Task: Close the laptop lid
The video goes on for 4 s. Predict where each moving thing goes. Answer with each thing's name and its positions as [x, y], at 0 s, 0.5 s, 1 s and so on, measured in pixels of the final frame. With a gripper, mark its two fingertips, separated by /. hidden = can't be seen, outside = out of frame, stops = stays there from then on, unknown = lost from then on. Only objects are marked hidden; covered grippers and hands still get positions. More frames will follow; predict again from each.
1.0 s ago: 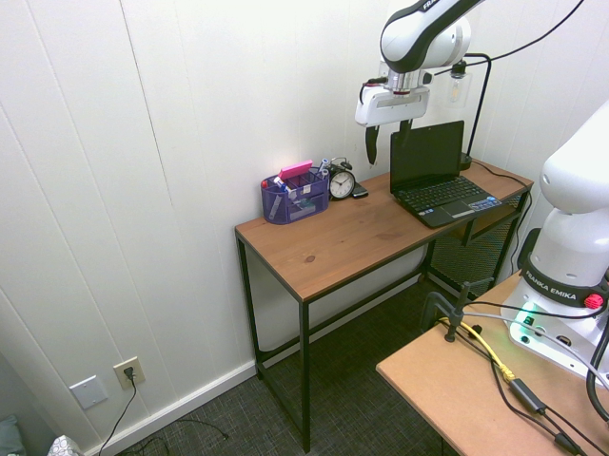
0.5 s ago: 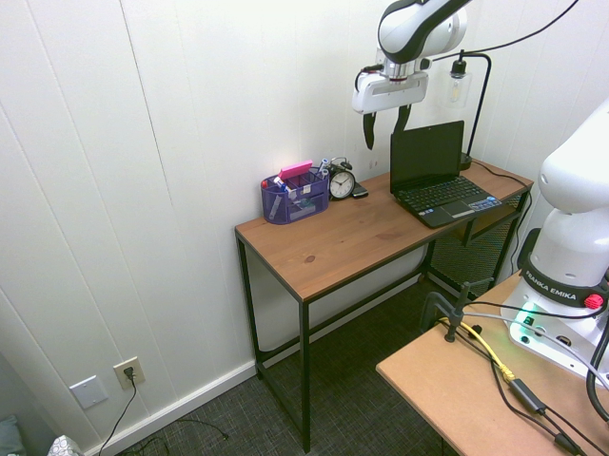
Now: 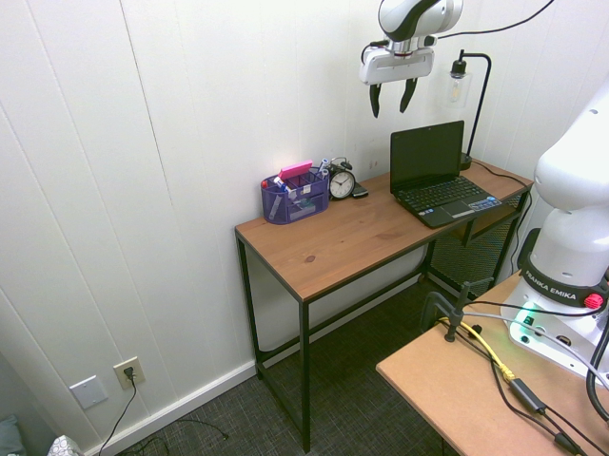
black laptop: [440, 176] [440, 176] [440, 176] [440, 176] [440, 176] [440, 176] [440, 176] [442, 180] [445, 192]
robot gripper: [376, 118]/[402, 112] [392, 108]/[417, 105] [397, 117]/[418, 114] [401, 128]/[418, 125] [406, 136]/[418, 134] [411, 138]/[416, 136] [419, 142]/[422, 141] [431, 150]/[434, 150] [444, 164]/[447, 164]

